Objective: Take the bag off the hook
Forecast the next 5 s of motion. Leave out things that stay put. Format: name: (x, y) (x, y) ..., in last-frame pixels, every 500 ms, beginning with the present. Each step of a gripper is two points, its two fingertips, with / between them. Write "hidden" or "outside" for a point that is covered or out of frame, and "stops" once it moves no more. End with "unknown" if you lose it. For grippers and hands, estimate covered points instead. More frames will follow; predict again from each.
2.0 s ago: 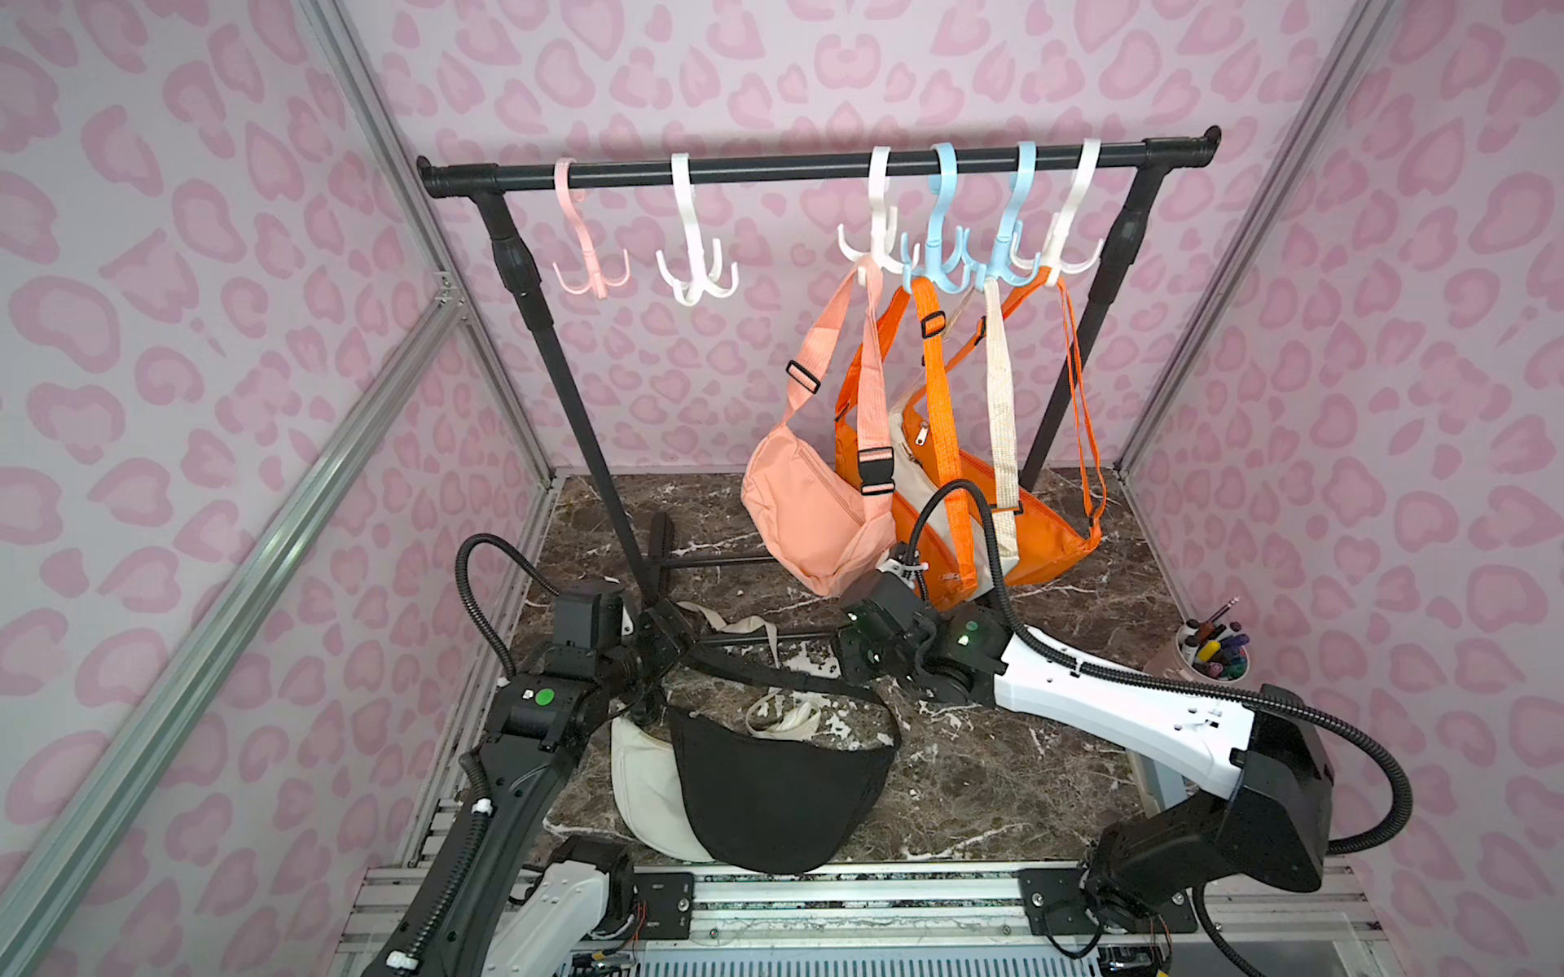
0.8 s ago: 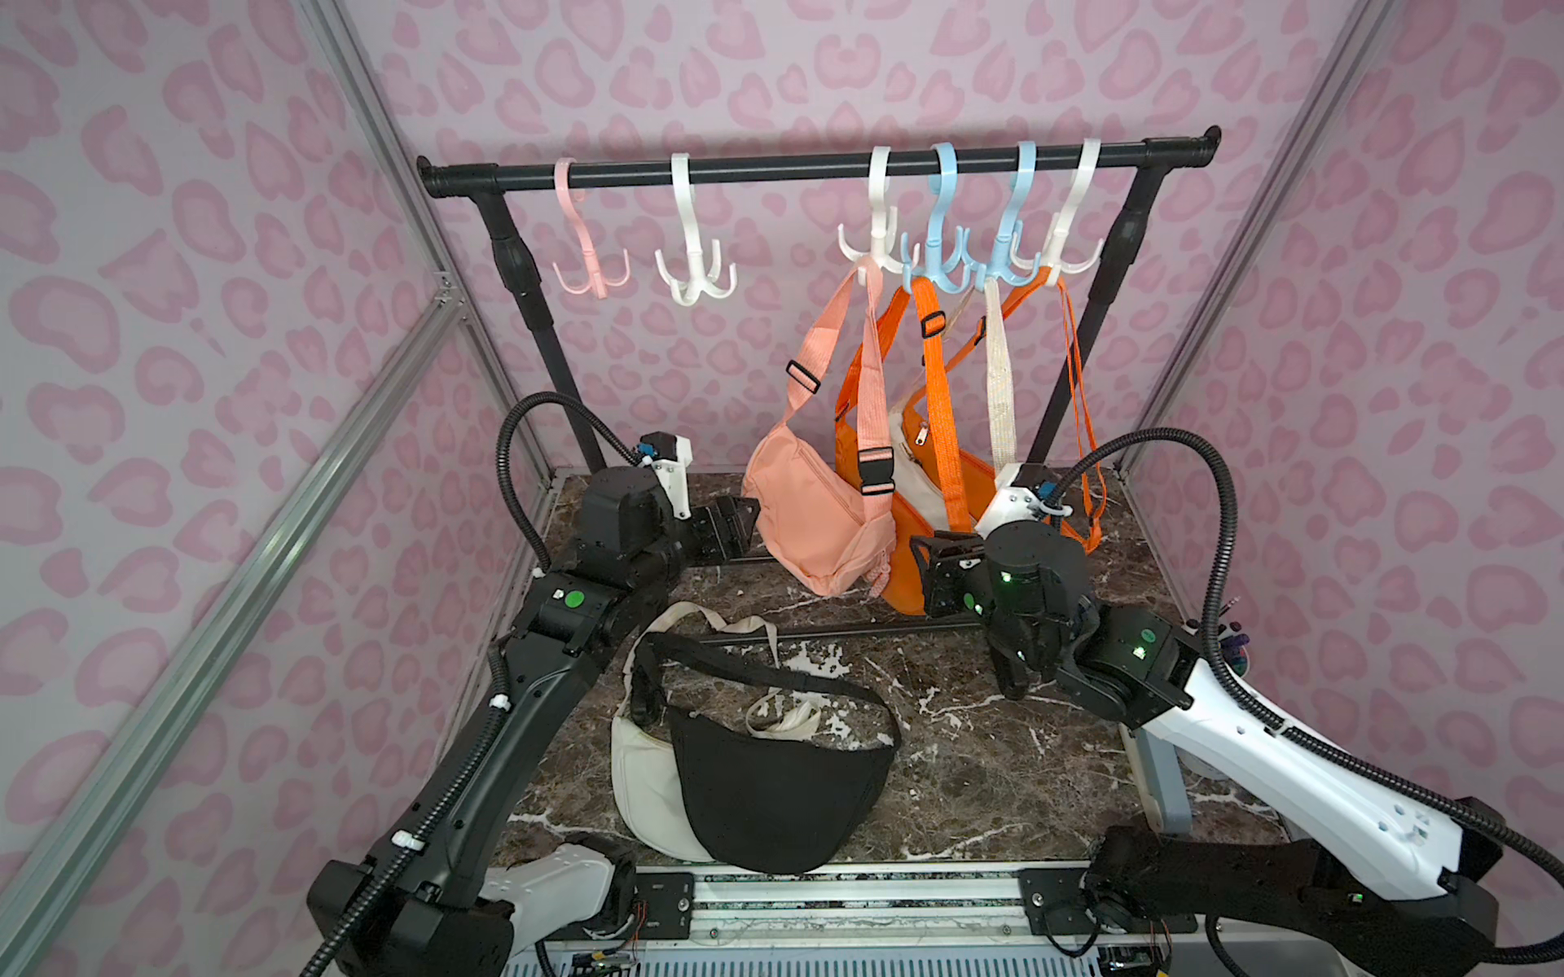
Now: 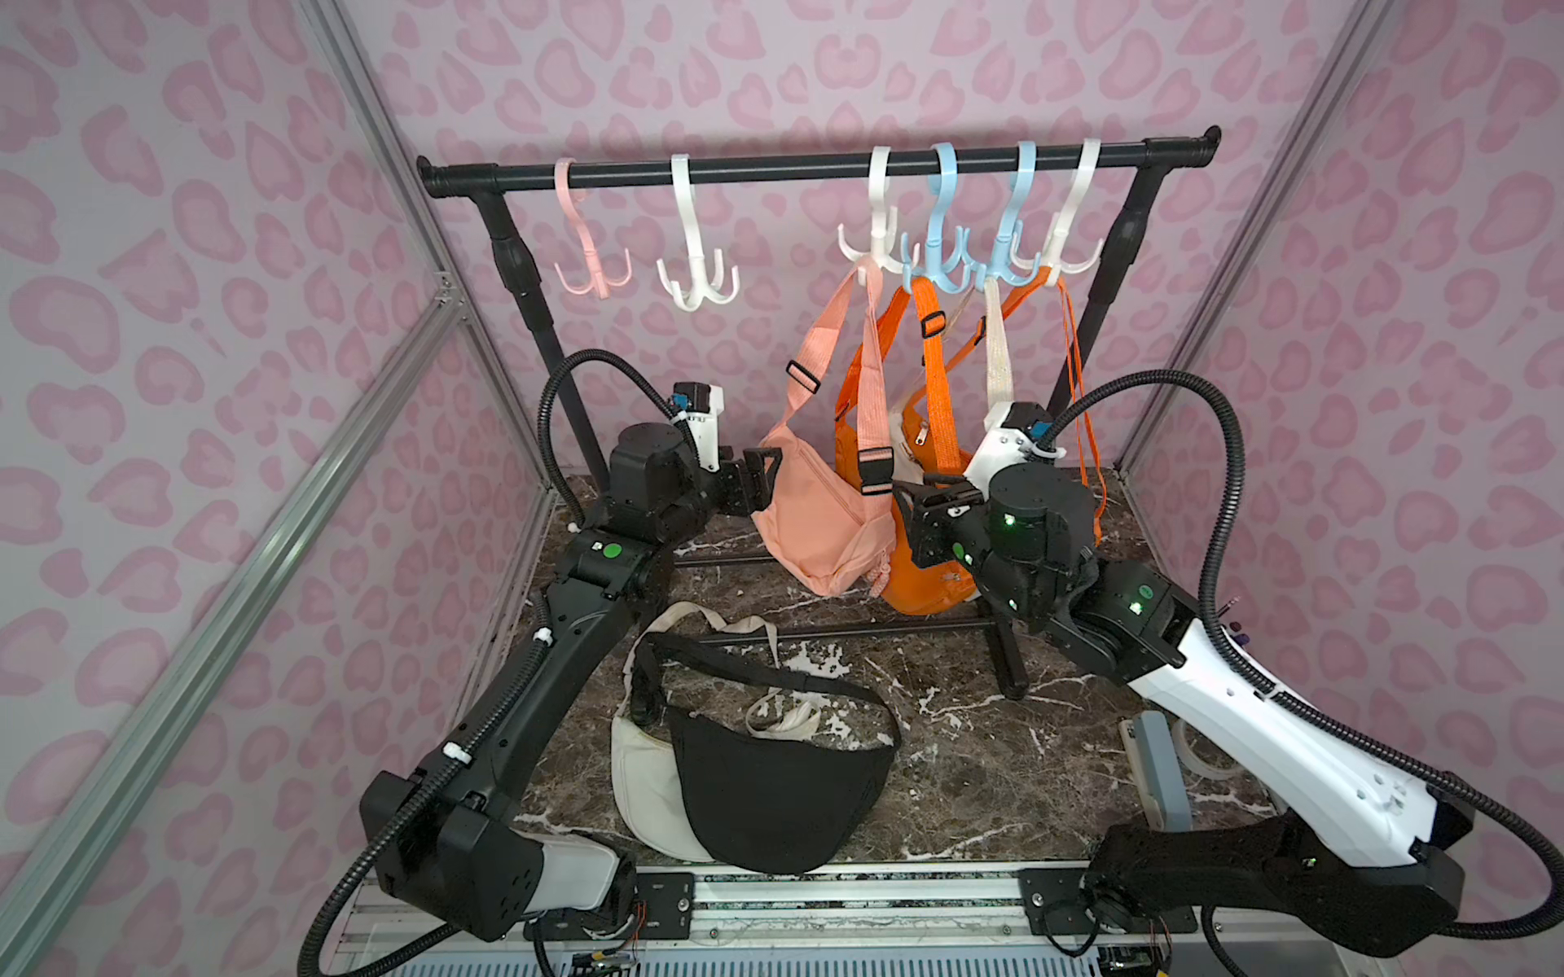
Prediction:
pink sling bag: (821, 496) (821, 496) (821, 496) (820, 494) (818, 487) (817, 483) (831, 479) (832, 481) (827, 481) (826, 474) (826, 459)
robot's left gripper: (735, 451)/(780, 453) (744, 423)/(788, 428) (760, 406)/(803, 416) (763, 392)/(806, 402) (765, 393)/(811, 404) (767, 390)/(809, 401) (771, 385)/(804, 393) (781, 385)/(824, 401) (797, 385)/(823, 395) (806, 380)/(808, 381) (793, 360)/(794, 360)
robot's right gripper: (890, 486)/(916, 479) (880, 459)/(906, 453) (864, 448)/(890, 442) (862, 448)/(889, 442) (849, 467)/(874, 461) (845, 469)/(860, 464) (862, 464)/(866, 463) (860, 468)/(864, 467) (855, 481)/(859, 480) (854, 481)/(857, 479) (866, 436)/(869, 435)

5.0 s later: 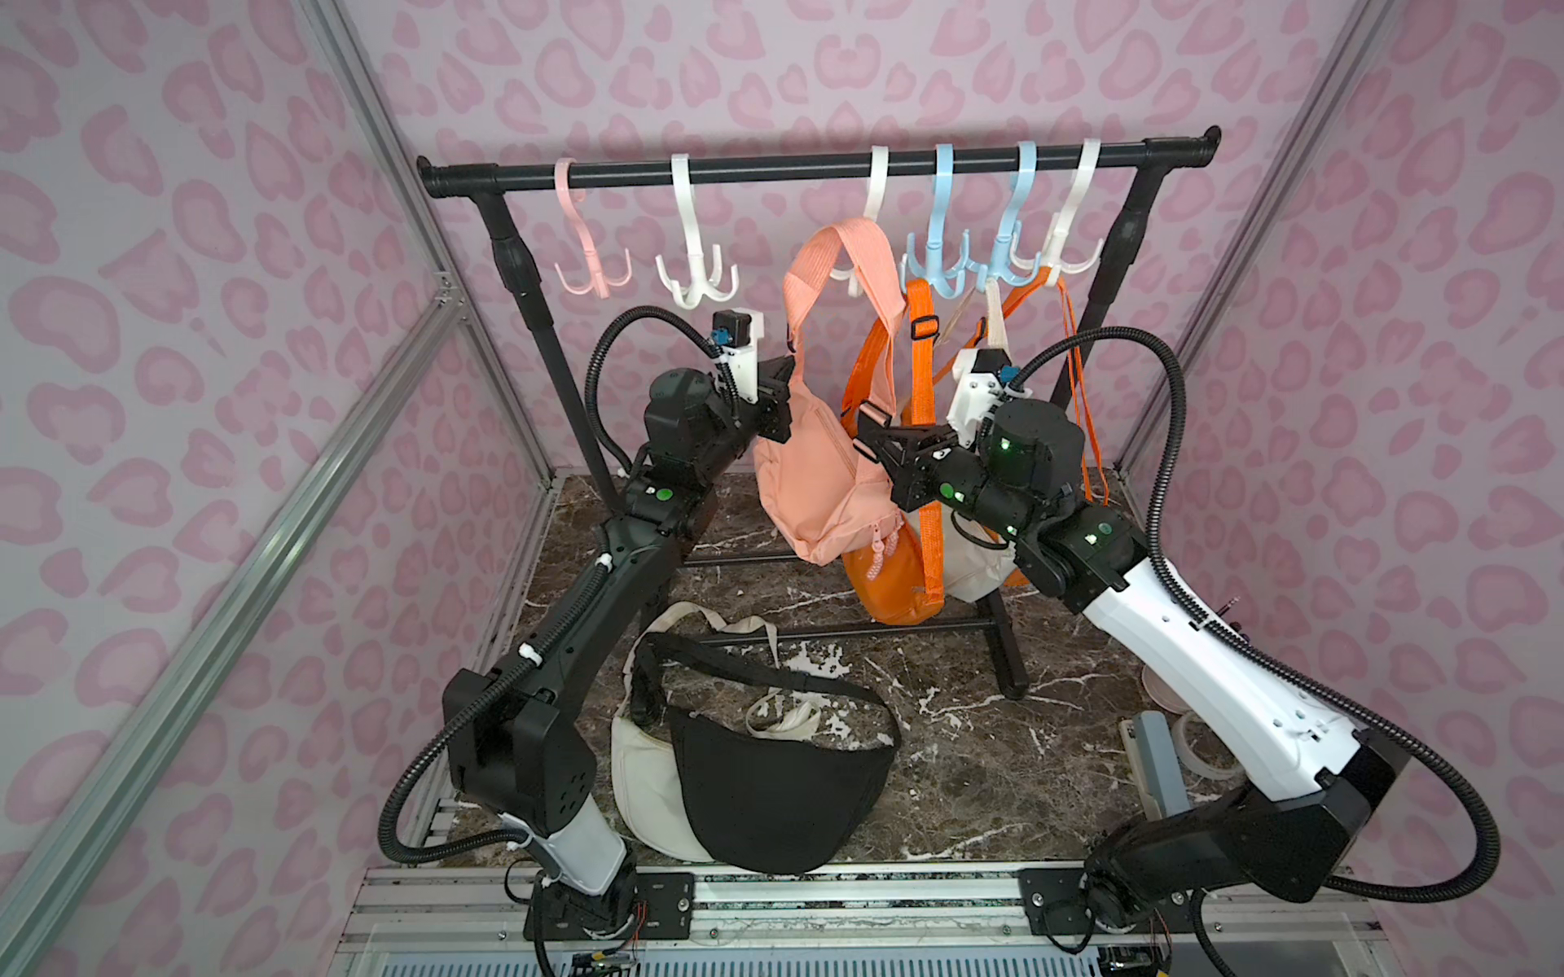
pink sling bag: (826, 459) (826, 464) (824, 496) (814, 535) (804, 576) (802, 606) (827, 574) (835, 531) (834, 540) (812, 600) (793, 649)
orange bag with wide strap: (894, 506) (902, 506) (897, 498) (872, 505) (848, 515) (832, 535) (853, 550) (847, 520) (837, 530) (836, 566) (831, 550)
black clothes rack: (824, 398) (824, 398) (824, 398) (824, 398) (825, 409) (832, 453) stops
robot's left gripper: (793, 360)/(794, 360) (777, 370)/(778, 370) (761, 401)/(762, 401) (742, 450)/(743, 450) (729, 495)/(730, 496) (714, 543)/(715, 544) (724, 501)/(725, 501) (735, 459)/(736, 460) (727, 461)/(728, 461) (702, 527)/(703, 527) (678, 549)/(679, 549)
robot's right gripper: (866, 436)/(869, 435) (875, 439)/(879, 438) (878, 458)/(882, 456) (880, 508)/(883, 506) (858, 543)/(861, 539) (870, 584)/(873, 580) (909, 517)/(913, 514) (923, 469)/(927, 467) (924, 466)/(928, 464) (885, 551)/(887, 547) (858, 605)/(860, 599)

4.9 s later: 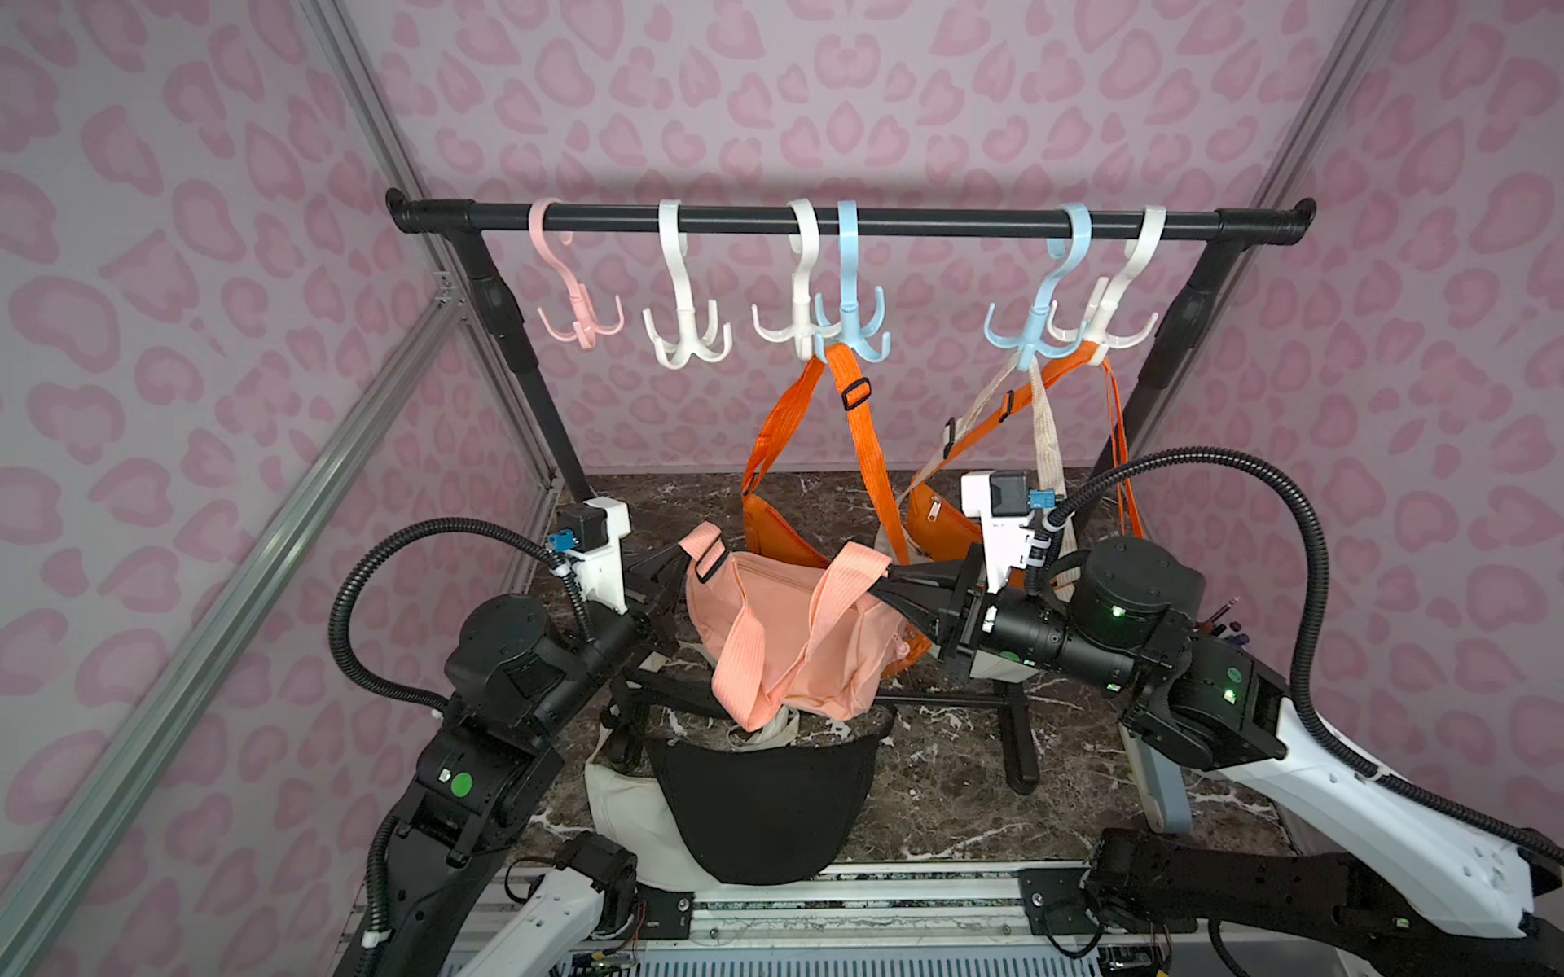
pink sling bag: (792, 633) (796, 716) (828, 762) (838, 769) (836, 762) (818, 752) (811, 746) stops
orange bag with wide strap: (831, 552) (833, 544) (838, 564) (831, 569) (833, 559) (823, 561) (820, 546) (821, 538) (819, 562) (826, 536) (833, 510)
black clothes rack: (836, 459) (836, 459) (836, 459) (836, 459) (836, 459) (836, 459) (836, 459) (836, 459) (840, 457) (845, 448) (844, 427)
robot's left gripper: (690, 543)/(691, 543) (680, 616)/(680, 616) (700, 668)/(702, 667) (704, 694)/(705, 694) (655, 695)/(712, 675) (644, 665)/(698, 640) (660, 741)/(715, 705) (620, 660)/(680, 626) (610, 611)/(663, 582) (612, 590)/(664, 566) (610, 564)/(659, 540)
robot's right gripper: (864, 586)/(866, 580) (851, 681)/(853, 675) (918, 707)/(921, 703) (919, 720)/(922, 716) (948, 701)/(982, 686) (1032, 659)/(1059, 666) (1014, 669)/(1039, 674) (1003, 694)/(1036, 702) (1023, 655)/(1048, 664) (1015, 615)/(1037, 622) (1007, 569)/(1028, 575)

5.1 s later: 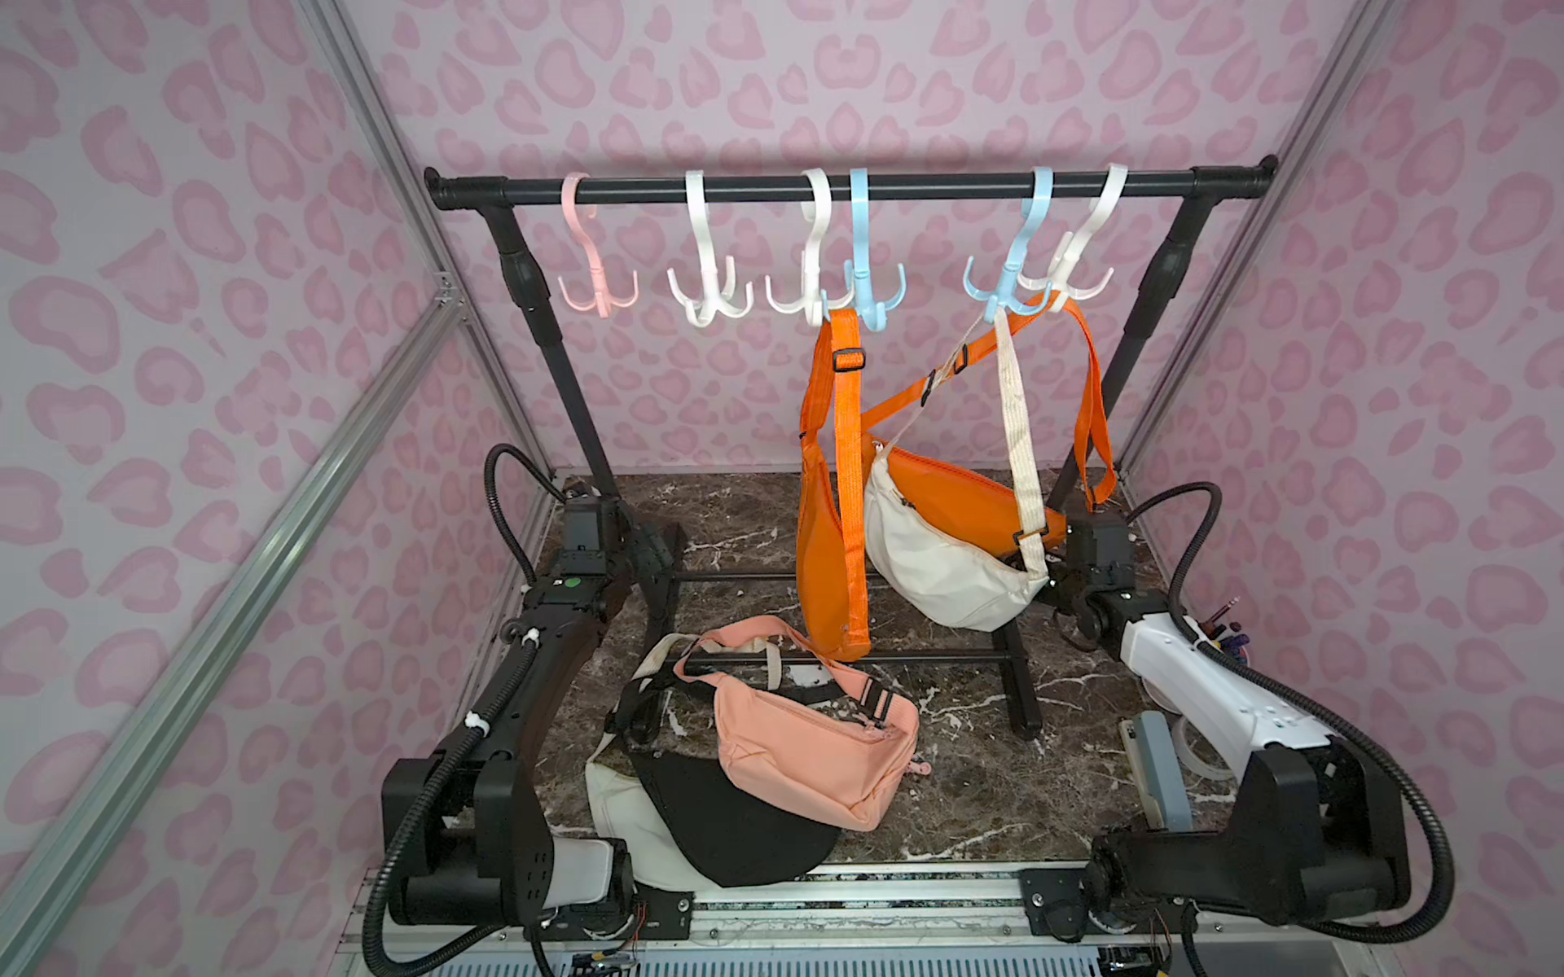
orange bag with wide strap: (833, 508) (833, 478) (813, 456) (827, 477) (824, 461) (819, 461) (825, 476) (830, 478) (826, 477) (822, 477) (825, 464)
black clothes rack: (843, 423) (832, 395) stops
robot's left gripper: (609, 560)/(658, 536) (610, 532)/(657, 509) (610, 517)/(661, 491) (601, 523)/(652, 493) (605, 497)/(656, 475) (684, 455)/(735, 457) (744, 409)/(793, 421) (774, 378)/(818, 397) (770, 366)/(814, 383) (797, 359)/(834, 381) (811, 347)/(840, 365)
robot's right gripper: (1005, 560)/(1026, 567) (986, 527)/(1006, 533) (991, 508)/(1021, 518) (1045, 510)/(1084, 526) (1027, 524)/(1070, 529) (880, 548)/(923, 532) (807, 534)/(848, 519) (832, 508)/(846, 504) (838, 506)/(862, 499) (780, 539)/(802, 526) (814, 521)/(814, 521)

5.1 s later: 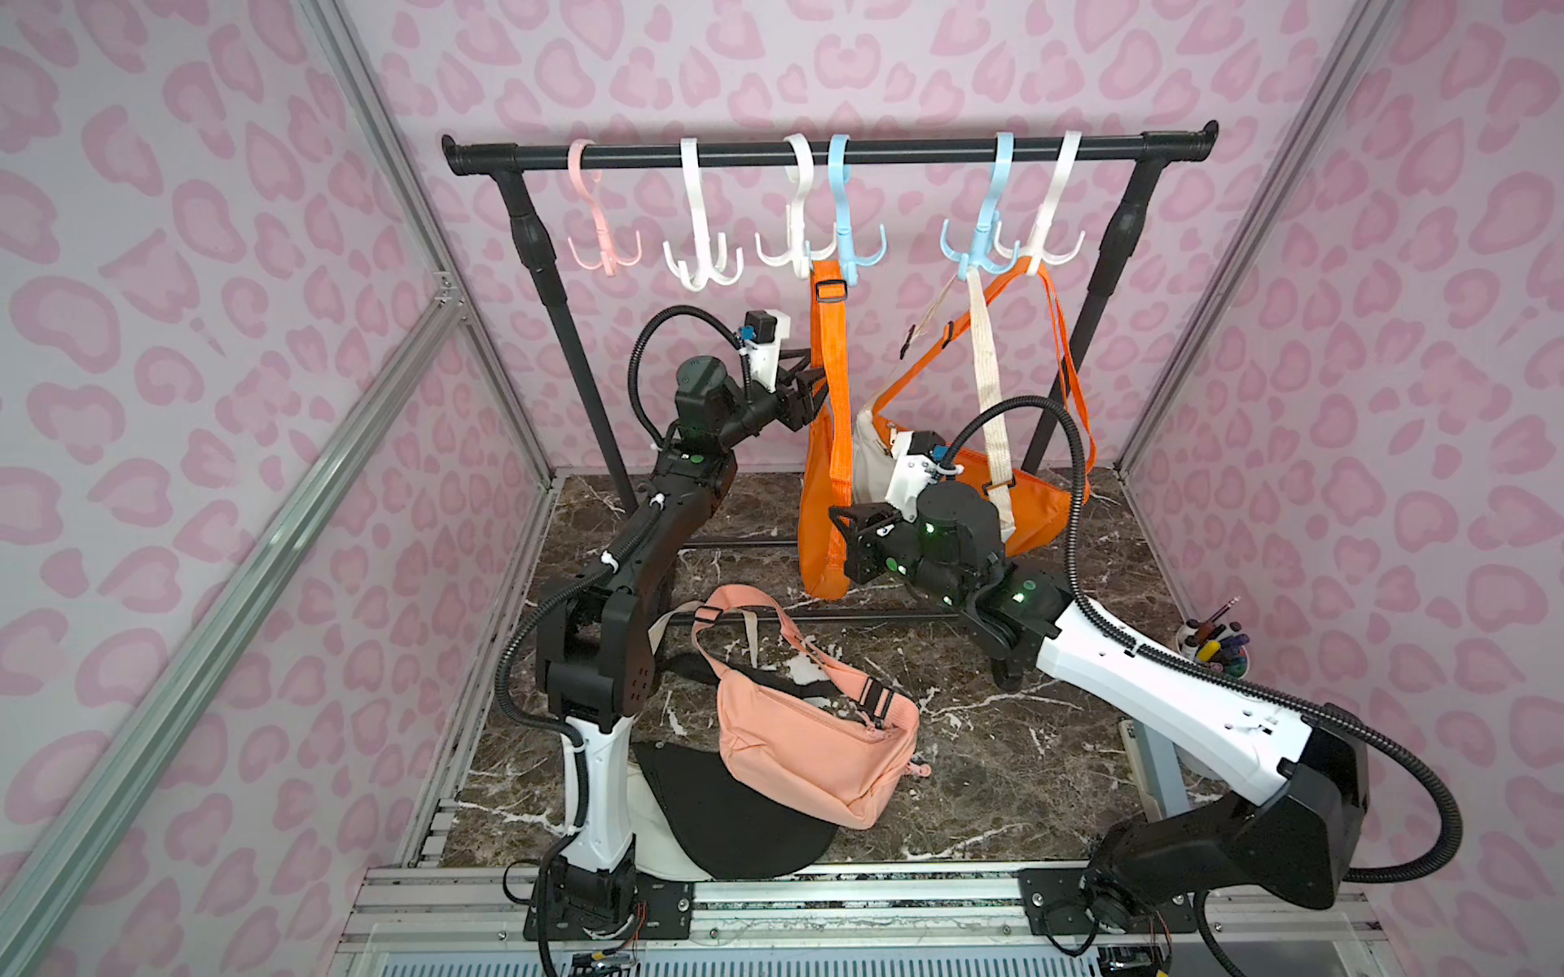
orange bag with wide strap: (826, 459) (848, 473) (844, 476) (829, 474) (831, 472) (844, 457) (854, 437) (854, 430) (861, 405) (846, 381) (825, 362)
robot's left gripper: (816, 352)/(841, 367) (822, 357)/(823, 357) (793, 339)/(793, 340) (769, 331)/(770, 331) (747, 339)/(748, 339) (741, 302)/(743, 302) (757, 253)/(758, 253) (755, 223)/(756, 223) (733, 204)/(734, 203) (722, 169)/(722, 168) (710, 138)/(710, 137)
robot's right gripper: (827, 513)/(828, 512) (871, 496)/(871, 496) (886, 464)/(887, 464) (877, 431)/(877, 431) (888, 390)/(888, 389) (911, 354)/(911, 353) (934, 339)/(934, 339) (956, 328)/(956, 328) (981, 285)/(981, 285) (946, 249)/(947, 249) (966, 197)/(966, 197)

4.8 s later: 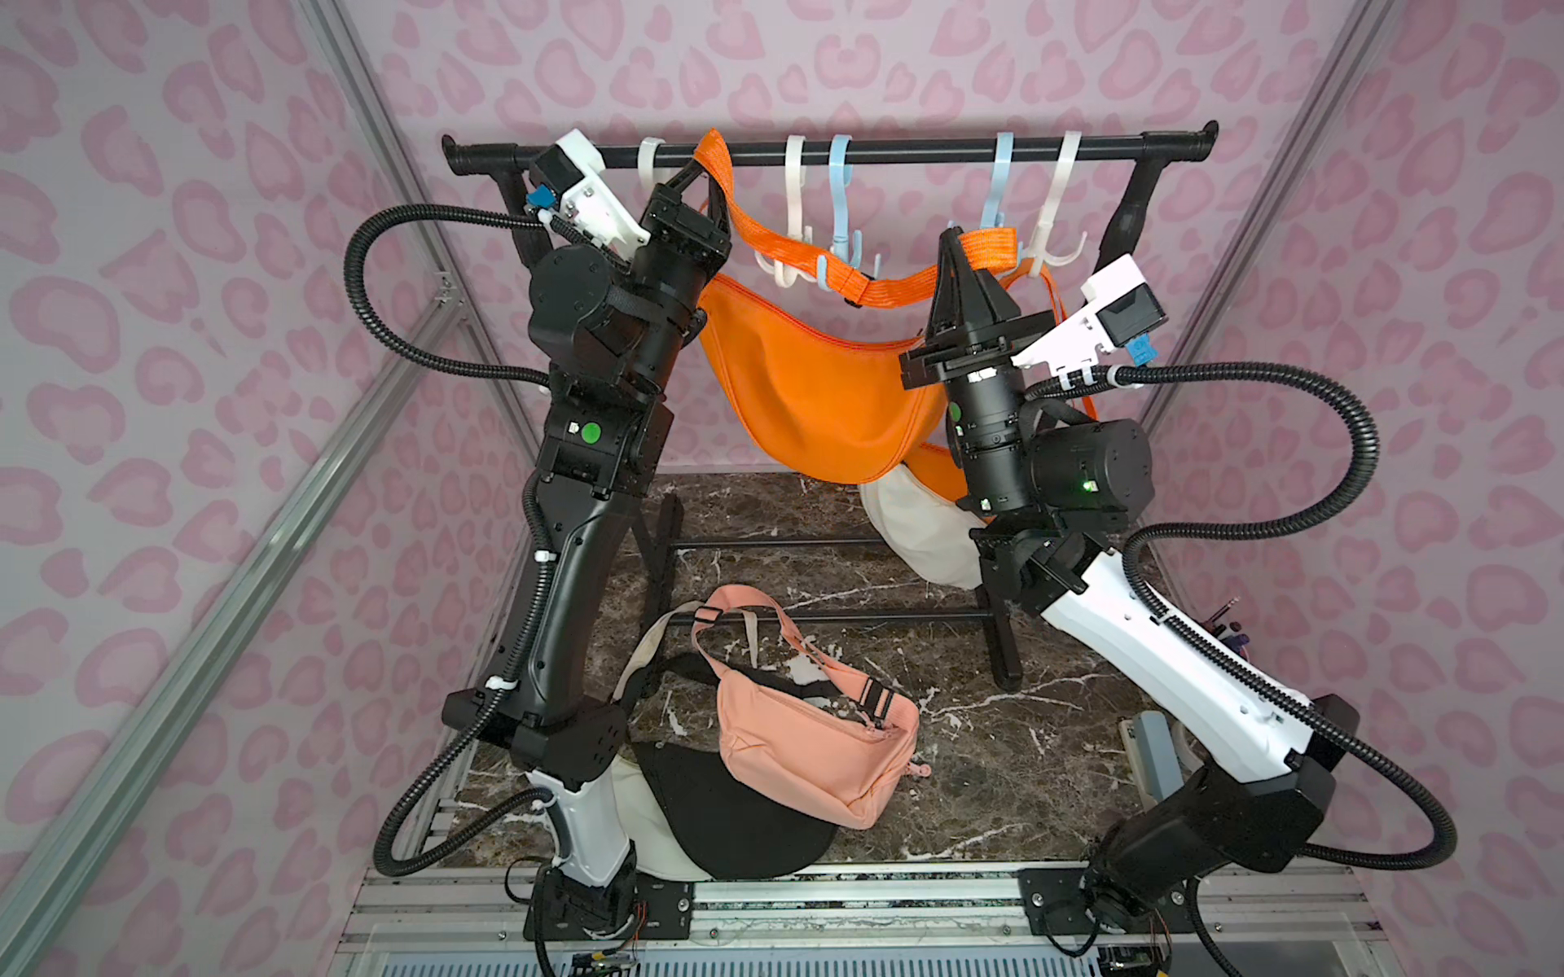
orange bag with wide strap: (828, 369) (820, 353) (826, 453) (860, 563) (904, 640) (916, 693) (896, 718) (907, 722) stops
robot's left gripper: (715, 155)/(716, 154) (687, 95)/(688, 94) (682, 240)/(683, 240) (704, 411)/(705, 411) (748, 541)/(749, 541) (740, 573)/(741, 573) (751, 614)/(752, 614) (753, 627)/(754, 626) (764, 641)/(765, 640) (763, 650)/(777, 644) (751, 628)/(787, 615)
robot's right gripper: (943, 234)/(944, 234) (974, 166)/(974, 166) (956, 318)/(956, 318) (990, 491)/(990, 491) (1073, 574)/(1073, 574) (1070, 616)/(1070, 616) (1065, 639)/(1065, 639) (1052, 648)/(1053, 648) (1065, 668)/(1065, 668) (1047, 687)/(1066, 692) (1056, 666)/(1095, 683)

